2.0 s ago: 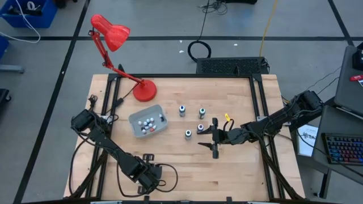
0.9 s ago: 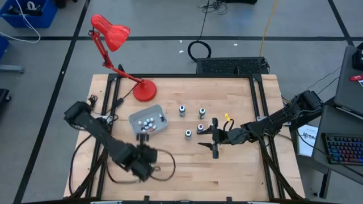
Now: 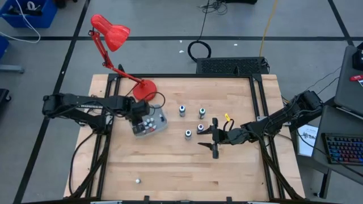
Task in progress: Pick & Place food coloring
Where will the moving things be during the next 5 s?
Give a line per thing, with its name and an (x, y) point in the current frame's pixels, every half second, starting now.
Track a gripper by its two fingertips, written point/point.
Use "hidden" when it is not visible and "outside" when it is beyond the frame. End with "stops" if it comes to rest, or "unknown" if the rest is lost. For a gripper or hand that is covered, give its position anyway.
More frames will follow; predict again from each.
robot's left gripper: (141, 119)/(142, 120) (142, 119)/(143, 120) (143, 121)/(144, 122) (143, 118)/(145, 123) (144, 126)/(145, 132) (139, 172)/(138, 179) (137, 173)/(136, 181) (136, 174)/(136, 182) stops

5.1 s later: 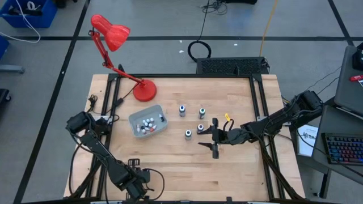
robot's left gripper: (138, 176)/(138, 184) (139, 180)/(139, 182) (144, 171)/(143, 173) (146, 127)/(146, 129) (141, 121)/(141, 122) (143, 124)/(143, 125) (146, 125)/(146, 127) (146, 123)/(147, 128) (146, 118)/(148, 126) (141, 104)/(141, 115) (137, 107)/(138, 116)

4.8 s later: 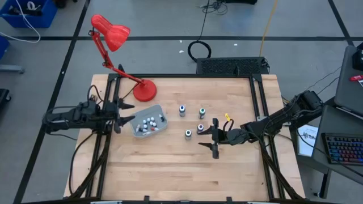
purple food coloring bottle: (200, 129) (200, 129) (200, 129) (200, 129) (200, 129) (200, 129) (199, 129) (193, 124) (167, 114) (157, 119) (157, 122)
robot's left gripper: (136, 106)/(137, 116) (140, 107)/(141, 116) (142, 111)/(143, 120) stops
robot's right gripper: (197, 142)/(197, 134) (197, 142)/(197, 134) (198, 141)/(198, 134) (198, 128)/(200, 120) (197, 130)/(199, 123) (195, 130)/(198, 123) (197, 129)/(198, 123) (190, 121)/(191, 118) (166, 114)/(166, 110) (155, 120)/(154, 116) (157, 124)/(156, 121)

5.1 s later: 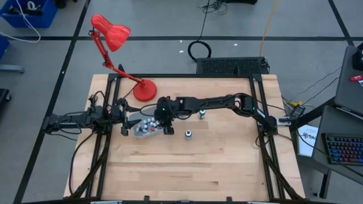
robot's right gripper: (157, 125)/(157, 121) (157, 124)/(157, 121) (158, 128)/(157, 123) (157, 129)/(157, 123) (163, 121)/(163, 115) (177, 110)/(178, 103) (181, 110)/(182, 104) (180, 108)/(181, 105) (178, 106)/(178, 103) (162, 104)/(163, 100) (157, 110)/(157, 107)

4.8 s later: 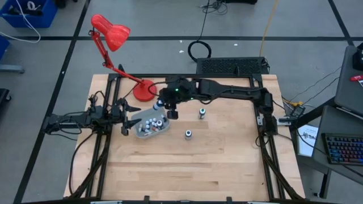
blue food coloring bottle: (158, 105) (159, 114) (162, 118) stops
robot's right gripper: (158, 103)/(158, 100) (158, 112)/(158, 109) (160, 117)/(160, 114) (161, 121)/(161, 116) (161, 116)/(161, 110) (185, 112)/(186, 106) (200, 110)/(202, 105) (198, 113)/(200, 108) stops

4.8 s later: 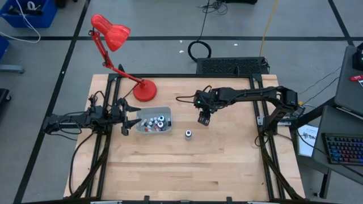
blue food coloring bottle: (162, 120) (162, 120) (162, 120) (162, 120) (161, 120) (159, 120) (158, 120) (154, 120) stops
green food coloring bottle: hidden hidden (188, 109) (169, 106) (167, 114) (165, 116) (167, 119) (167, 120) (166, 121) (164, 122) (162, 122)
robot's right gripper: (201, 115)/(203, 110) (200, 114)/(202, 110) (189, 109)/(190, 106) (172, 105)/(173, 101) (168, 114)/(168, 110) (166, 116)/(166, 113) (170, 119)/(170, 116) (170, 120)/(170, 117) (167, 121)/(167, 118) (164, 122)/(163, 118) (161, 122)/(161, 117)

